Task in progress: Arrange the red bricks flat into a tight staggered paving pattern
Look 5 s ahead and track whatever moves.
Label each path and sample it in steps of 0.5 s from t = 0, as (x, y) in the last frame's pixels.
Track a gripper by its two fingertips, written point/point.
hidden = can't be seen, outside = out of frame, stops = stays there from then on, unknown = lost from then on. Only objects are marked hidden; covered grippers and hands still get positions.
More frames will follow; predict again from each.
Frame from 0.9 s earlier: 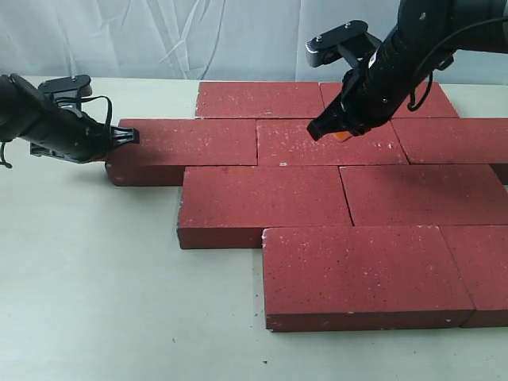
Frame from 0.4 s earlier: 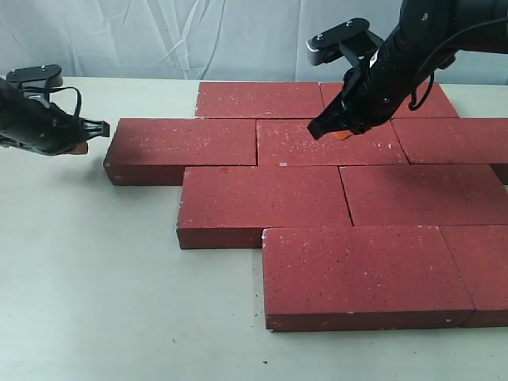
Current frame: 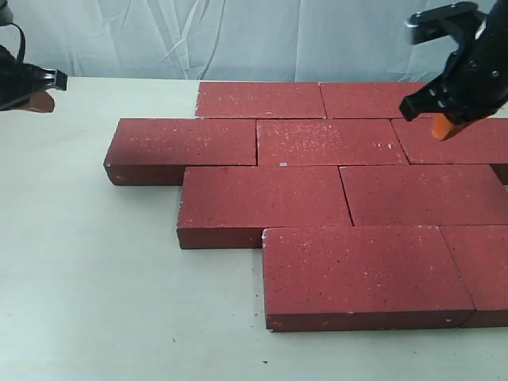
robot's left gripper: (50, 105)/(50, 105) (9, 76)/(10, 76) outside outside outside outside outside outside outside stops
robot's right gripper: (436, 136)/(436, 136) (498, 90)/(498, 90) outside outside outside outside outside outside outside stops

